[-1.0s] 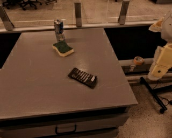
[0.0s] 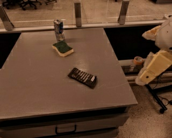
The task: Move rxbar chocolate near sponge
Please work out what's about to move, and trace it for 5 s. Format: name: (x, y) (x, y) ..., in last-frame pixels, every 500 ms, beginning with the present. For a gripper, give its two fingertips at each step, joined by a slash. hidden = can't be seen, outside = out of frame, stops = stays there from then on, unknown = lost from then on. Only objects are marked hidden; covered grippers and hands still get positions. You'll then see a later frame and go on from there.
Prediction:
robot gripper: (138, 82)/(143, 35) (121, 91)/(132, 46) (105, 99)/(120, 57) (96, 101)/(115, 61) (94, 102)/(113, 62) (90, 103)/(109, 63) (86, 101)/(104, 65) (83, 97)/(99, 68) (81, 91)/(92, 73) (80, 91)/(92, 71) (80, 91)/(89, 74)

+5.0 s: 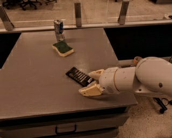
black chocolate rxbar: (80, 77) (77, 78) (77, 74) (75, 62) (70, 53) (69, 51) (71, 52) (72, 55) (74, 59) stops
robot gripper: (80, 91)/(89, 74) (80, 87)/(85, 78) (81, 78)/(85, 73) (80, 63)/(82, 60) (75, 52)/(78, 49) (74, 50)/(77, 47) (76, 51)/(78, 48) (74, 55)/(80, 47) (70, 64)/(85, 42) (75, 65)/(96, 36) (91, 57)/(112, 31)

